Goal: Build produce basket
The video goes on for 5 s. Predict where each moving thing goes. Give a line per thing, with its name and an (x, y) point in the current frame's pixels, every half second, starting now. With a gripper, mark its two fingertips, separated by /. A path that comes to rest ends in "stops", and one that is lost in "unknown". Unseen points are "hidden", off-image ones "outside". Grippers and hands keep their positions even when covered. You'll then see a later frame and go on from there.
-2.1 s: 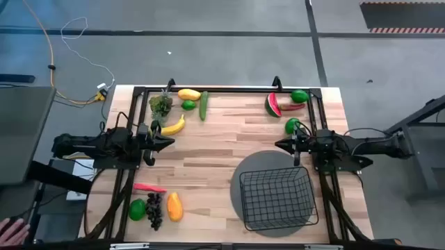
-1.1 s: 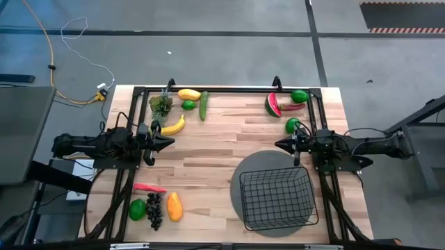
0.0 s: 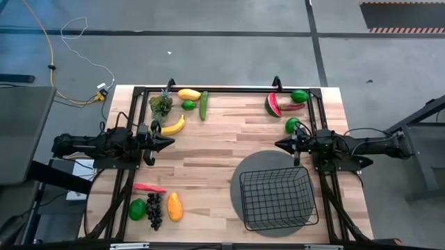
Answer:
robot's left gripper: (175, 142)/(175, 142) (175, 142)/(175, 142) (175, 142)/(175, 142) (175, 140)/(175, 140) (168, 121)/(168, 122) (177, 117)/(179, 126) (181, 117)/(183, 127) stops
robot's right gripper: (275, 144)/(275, 144) (275, 144)/(275, 144) (275, 144)/(275, 144) (275, 144)/(275, 144) (275, 144)/(275, 144) (275, 144)/(275, 144) (276, 138)/(276, 138) (297, 110)/(297, 110) (281, 117)/(281, 116) (276, 127)/(277, 122) (275, 129)/(275, 129)

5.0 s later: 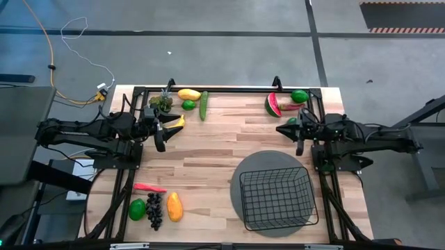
yellow banana: (171, 128) (171, 128) (171, 128) (171, 128) (171, 128) (171, 128) (171, 129) (170, 131) (171, 132) (179, 128) (196, 114)
robot's left gripper: (181, 117)/(183, 127) (181, 117)/(183, 127) (180, 116)/(185, 125) (171, 122)/(178, 134) (167, 125)/(174, 137) (168, 127)/(173, 140) (169, 131)/(173, 140) (170, 133)/(172, 138) (170, 134)/(172, 139) (180, 132)/(182, 137) (200, 117)/(203, 122)

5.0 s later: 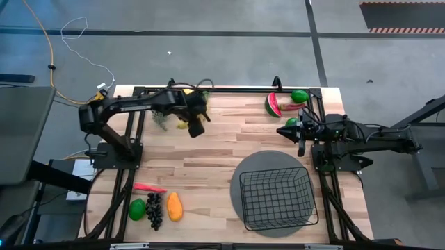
yellow banana: (195, 115) (216, 106) (209, 116) (204, 123) (204, 125) (212, 128) (234, 134) (243, 135) stops
robot's left gripper: (198, 118)/(201, 123) (221, 112)/(222, 118) (216, 122)/(216, 129) (211, 129)/(211, 135) (211, 131)/(211, 138) (219, 135)/(219, 142) (242, 144)/(242, 151) (248, 143)/(248, 150) stops
robot's right gripper: (276, 130)/(276, 130) (276, 130)/(276, 130) (276, 129)/(276, 129) (276, 129)/(276, 129) (276, 134)/(276, 134) (274, 129)/(274, 128) (262, 134)/(259, 124) (249, 137)/(248, 125) (241, 142)/(238, 132) (239, 142)/(237, 132) (238, 139)/(237, 134)

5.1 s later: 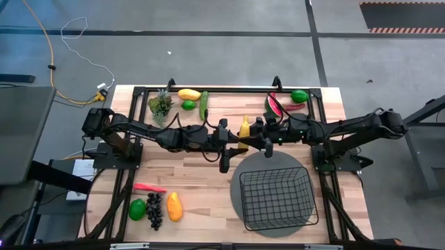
yellow banana: (244, 135) (244, 135) (244, 135) (244, 133) (248, 129) (252, 128) (253, 132) (261, 152) (273, 178) (276, 189) (271, 192)
robot's left gripper: (248, 143)/(248, 150) (248, 143)/(248, 150) (248, 141)/(249, 150) (240, 137)/(240, 152) (224, 128)/(226, 144) (207, 118)/(209, 132) (205, 117)/(207, 131) (206, 117)/(207, 131) (205, 115)/(208, 131) (204, 113)/(208, 129) (204, 111)/(208, 127)
robot's right gripper: (238, 139)/(237, 135) (238, 139)/(237, 135) (238, 139)/(237, 135) (238, 138)/(237, 133) (242, 134)/(241, 129) (246, 136)/(245, 130) (246, 138)/(245, 133) (260, 161)/(259, 156) (267, 192)/(268, 187) (267, 202)/(268, 196) (264, 201)/(264, 195)

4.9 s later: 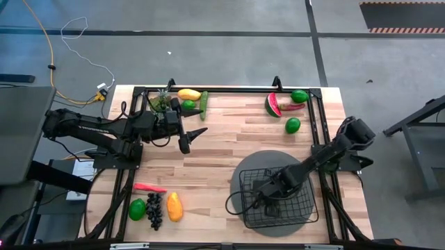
robot's right gripper: (264, 201)/(264, 195) (263, 201)/(263, 195) (260, 197)/(261, 191) (260, 198)/(262, 187) (274, 195)/(275, 184) (257, 170)/(258, 161) (251, 146)/(251, 136) (250, 137)/(251, 126) stops

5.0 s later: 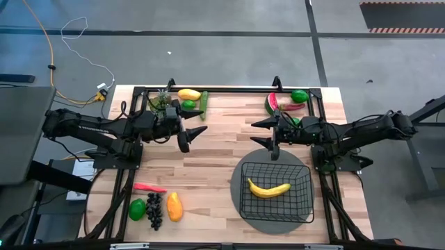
green cucumber: (204, 106) (204, 106) (204, 106) (204, 106) (204, 106) (204, 106) (204, 106) (204, 106) (204, 105) (205, 100) (206, 94)
robot's left gripper: (204, 113)/(208, 127) (204, 113)/(208, 128) (201, 95)/(211, 102) (199, 104)/(210, 107) (199, 107)/(210, 109) (198, 108)/(209, 110) (195, 108)/(207, 109) (197, 113)/(208, 114) (197, 112)/(207, 113) (199, 112)/(204, 112) (201, 97)/(206, 99)

